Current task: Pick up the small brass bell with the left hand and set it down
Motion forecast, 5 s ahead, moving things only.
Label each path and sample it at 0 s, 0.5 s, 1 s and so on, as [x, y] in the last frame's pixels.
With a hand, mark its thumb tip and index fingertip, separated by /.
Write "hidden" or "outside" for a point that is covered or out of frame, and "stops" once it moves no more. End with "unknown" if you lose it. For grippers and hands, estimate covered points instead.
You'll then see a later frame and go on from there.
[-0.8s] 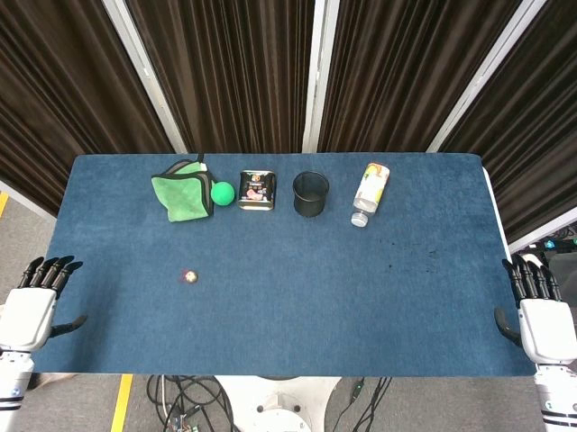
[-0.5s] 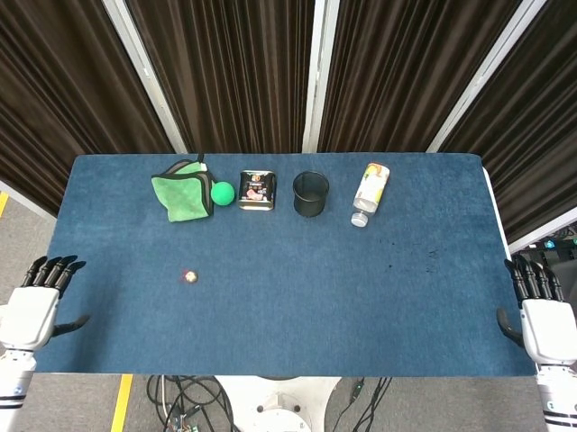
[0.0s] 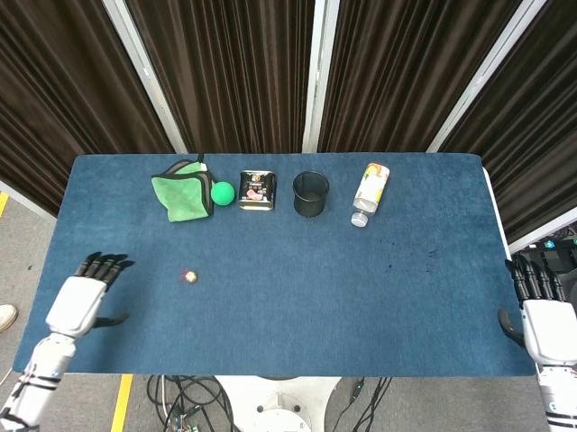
small brass bell: [190, 276] [190, 276] [190, 276] [190, 276] [190, 276] [190, 276] [190, 276] [191, 276] [192, 273] [200, 269] [199, 272]
left robot hand: [128, 316]/[134, 262] [170, 300]/[179, 252] [181, 298]/[189, 262] [188, 289]/[193, 265] [190, 283]/[192, 269] [191, 281]/[192, 271] [191, 279]/[191, 272] [189, 277]/[190, 273] [190, 274]/[191, 270] [195, 272]/[195, 266] [195, 274]/[195, 268]
right robot hand: [501, 310]/[507, 261] [491, 311]/[494, 263] stops

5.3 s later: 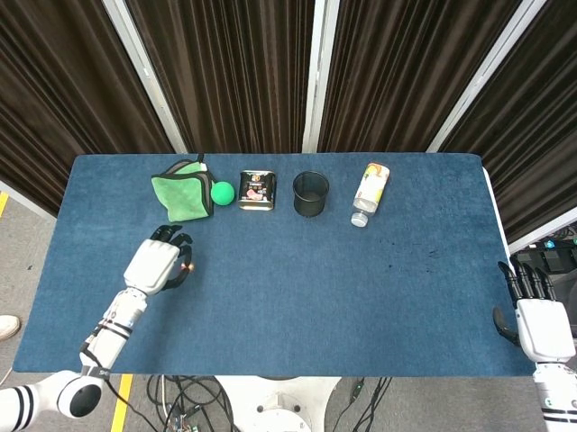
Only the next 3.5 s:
small brass bell: [188, 267] [191, 272] [203, 276] [200, 270] [201, 272] [189, 274] [183, 280] [179, 278]
left robot hand: [188, 269]/[187, 265] [187, 273]/[186, 269] [198, 277]/[197, 272] [196, 273]/[196, 268] [198, 274]/[197, 270] [186, 275]/[186, 271] [180, 280]/[180, 276] [177, 279]/[177, 274]

